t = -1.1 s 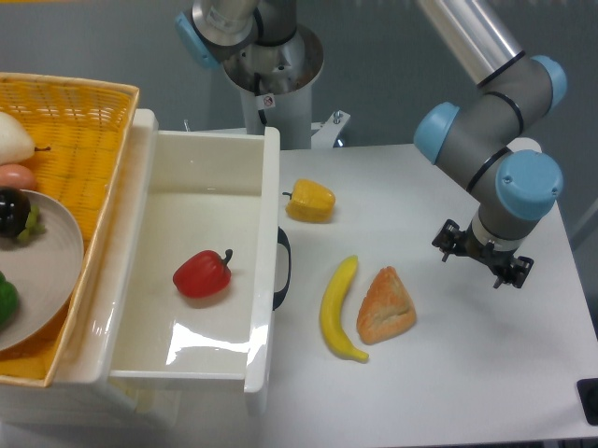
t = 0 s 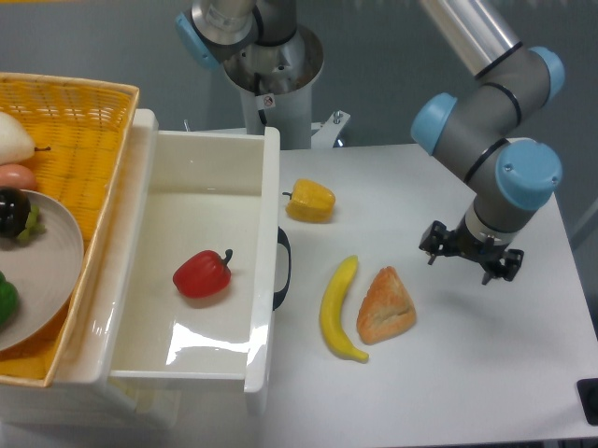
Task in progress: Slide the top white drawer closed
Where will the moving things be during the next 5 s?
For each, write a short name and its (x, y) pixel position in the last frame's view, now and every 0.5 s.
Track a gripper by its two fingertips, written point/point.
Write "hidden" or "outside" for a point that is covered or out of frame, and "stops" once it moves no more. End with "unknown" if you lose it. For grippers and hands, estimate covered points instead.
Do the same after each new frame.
white drawer with black handle: (200, 259) (200, 259) (200, 259) (200, 259) (200, 259) (200, 259) (199, 259) (192, 257) (181, 257) (165, 258) (147, 258)
red bell pepper: (202, 274) (202, 274) (202, 274) (202, 274) (202, 274) (202, 274) (201, 274) (196, 273) (186, 272) (170, 273) (152, 273)
gripper: (484, 280)/(434, 262) (438, 260)/(401, 254) (392, 264)/(381, 263) (344, 263)/(343, 263) (330, 270)/(330, 270) (305, 273)/(305, 273) (290, 265)/(290, 265) (283, 262)/(283, 262) (274, 258)/(274, 258) (263, 259)/(262, 258) (244, 257)/(243, 256)

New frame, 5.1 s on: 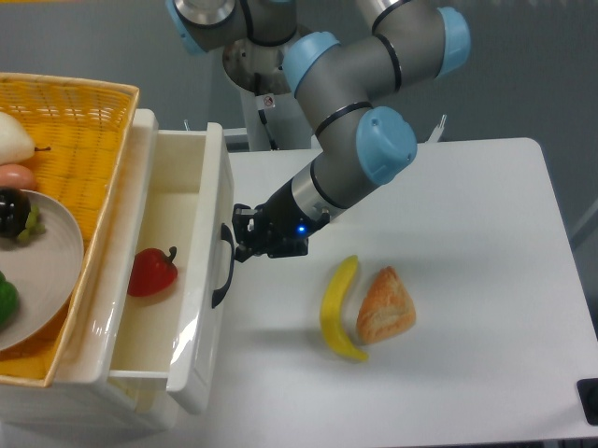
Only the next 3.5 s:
white drawer with black handle: (143, 259) (129, 259) (111, 258) (97, 258) (91, 258) (87, 258) stops
red bell pepper: (148, 273) (135, 273) (120, 272) hidden hidden hidden hidden hidden
gripper: (238, 256)/(237, 256) (224, 257)/(222, 256) (205, 253)/(203, 253) (190, 252)/(188, 251) (183, 253)/(180, 251) (190, 257)/(182, 254) (291, 263)/(274, 258) (387, 258)/(358, 253)

